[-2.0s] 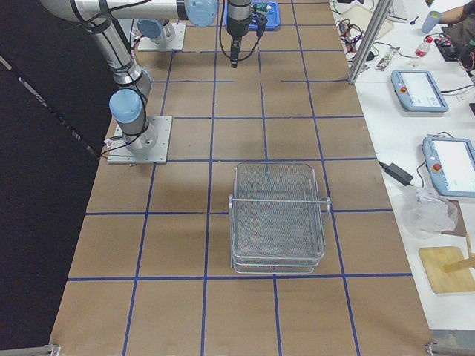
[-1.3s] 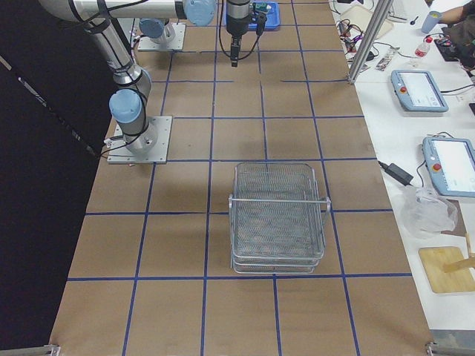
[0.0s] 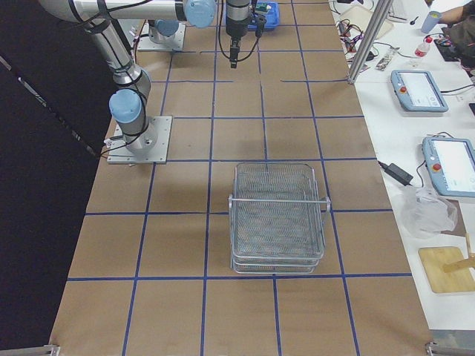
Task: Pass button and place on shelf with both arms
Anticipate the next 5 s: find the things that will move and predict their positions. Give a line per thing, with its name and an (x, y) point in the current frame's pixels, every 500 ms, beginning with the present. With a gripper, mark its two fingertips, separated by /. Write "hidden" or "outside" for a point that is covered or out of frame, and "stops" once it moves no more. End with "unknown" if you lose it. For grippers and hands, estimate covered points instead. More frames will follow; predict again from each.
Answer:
left gripper: (233, 68)/(233, 65) (233, 68)/(233, 65) (234, 68)/(234, 64) (235, 67)/(235, 63) (238, 64)/(238, 60) (241, 59)/(240, 55) (244, 52)/(243, 47) (246, 40)/(246, 36) (249, 31)/(248, 27) (251, 24)/(251, 19) (254, 16)/(254, 11)

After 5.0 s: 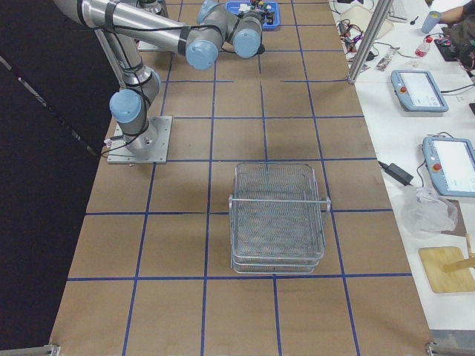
red and blue push button: (256, 3) (256, 3) (256, 3) (256, 3) (256, 3) (256, 3) (256, 3) (256, 3) (260, 10) (264, 17) (267, 42)
left gripper: (254, 16)/(254, 11) (254, 16)/(254, 11) (254, 14)/(254, 9) (254, 11)/(254, 7) (255, 9)/(255, 4) (255, 7)/(255, 3) (255, 7)/(255, 3) (255, 7)/(255, 3) (259, 13)/(259, 9) (263, 19)/(263, 15) (265, 44)/(265, 40)

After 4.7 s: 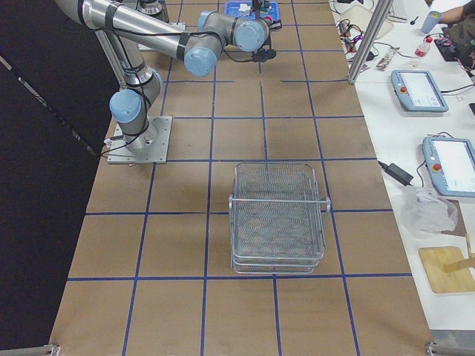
red and blue push button: (266, 20) (268, 63) (269, 106) (270, 142) (272, 156) (273, 169) (272, 176) stops
left gripper: (265, 22)/(264, 18) (265, 66)/(265, 61) (266, 109)/(266, 104) (266, 146)/(268, 141) (268, 159)/(270, 153) (270, 171)/(272, 166) (269, 180)/(271, 173) (264, 175)/(266, 168) (257, 158)/(258, 152) (248, 126)/(250, 121) (242, 103)/(242, 99)

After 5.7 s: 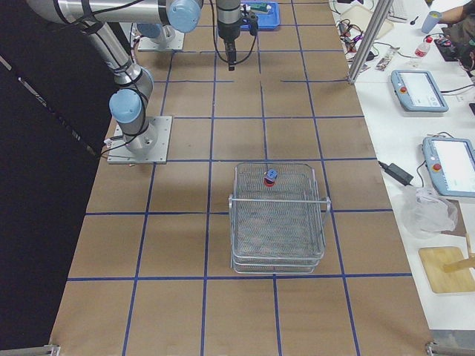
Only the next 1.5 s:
left gripper: (232, 70)/(232, 67) (236, 70)/(236, 66) (241, 70)/(241, 66) (245, 69)/(245, 65)

